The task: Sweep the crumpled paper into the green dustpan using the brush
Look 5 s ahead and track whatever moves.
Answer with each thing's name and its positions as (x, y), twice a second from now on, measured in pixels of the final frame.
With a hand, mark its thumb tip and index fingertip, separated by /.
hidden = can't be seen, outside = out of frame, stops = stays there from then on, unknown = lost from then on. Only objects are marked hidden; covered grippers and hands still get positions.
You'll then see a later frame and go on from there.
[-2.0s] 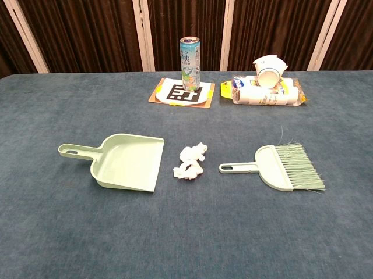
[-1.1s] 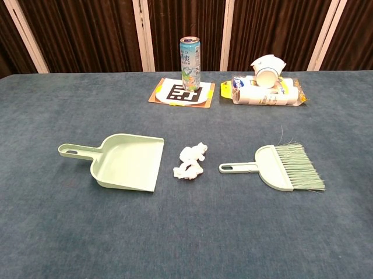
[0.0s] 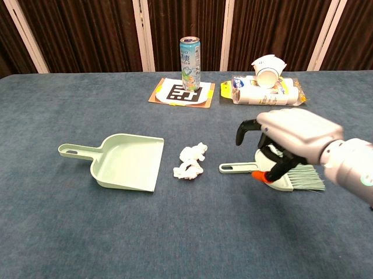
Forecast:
green hand brush: (280, 168) (280, 168) (280, 168) (286, 169) (258, 160) (242, 134) (244, 121) (253, 115) (258, 116) (259, 118) (255, 126)
left robot hand: outside outside outside outside outside outside outside (39, 148)/(58, 122) (65, 158)/(78, 139) (72, 162)/(82, 145) (80, 162)/(87, 149)
right robot hand: (253, 174)/(238, 144) (240, 176)/(231, 157) (242, 177)/(237, 162) (248, 177)/(244, 166) (227, 147)/(224, 137) (233, 108)/(233, 93) (238, 94)/(238, 77) (250, 90)/(251, 67) (255, 88)/(256, 66) (257, 91)/(257, 68) (253, 98)/(252, 76)

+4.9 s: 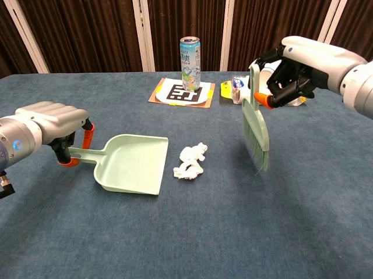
green hand brush: (256, 123) (247, 136) (237, 149) (173, 152) (182, 119) (200, 160) (180, 162) (149, 143) (157, 123) (195, 111) (267, 98)
green dustpan: (126, 163) (138, 164) (153, 167) (161, 171) (160, 171) (164, 172) (168, 175) stops
crumpled white paper: (193, 153) (193, 153) (198, 156) (143, 173) (142, 172) (147, 173) (151, 174) (151, 169) (165, 165) (177, 165) (179, 165)
crumpled white paper: (188, 170) (189, 170) (190, 173) (162, 186) (161, 185) (167, 187) stops
left robot hand: (78, 162)/(85, 149) (89, 161)/(96, 148) (104, 164)/(111, 152) (111, 167)/(118, 155) (110, 168)/(116, 155) (114, 169)/(119, 156) (118, 174)/(123, 161) (119, 175)/(124, 161) (117, 180)/(127, 151) (101, 159)/(115, 120) (64, 127)/(81, 80)
right robot hand: (255, 95)/(254, 73) (244, 110)/(241, 87) (223, 126)/(221, 108) (163, 117)/(165, 100) (175, 78)/(180, 67) (190, 125)/(191, 111) (169, 126)/(170, 114) (145, 97)/(150, 88) (153, 74)/(159, 67) (191, 66)/(197, 56) (259, 64)/(263, 48)

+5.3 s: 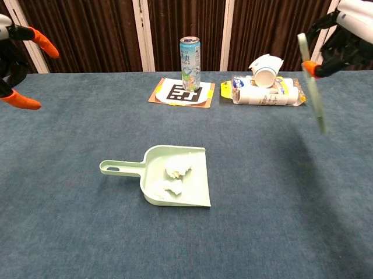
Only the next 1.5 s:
green hand brush: (315, 90) (313, 148) (309, 163) (309, 163)
left robot hand: (40, 106)/(58, 56) (14, 117)/(36, 49) outside outside
right robot hand: (303, 63)/(307, 44) (307, 138)/(288, 91) (321, 158)/(294, 99) outside

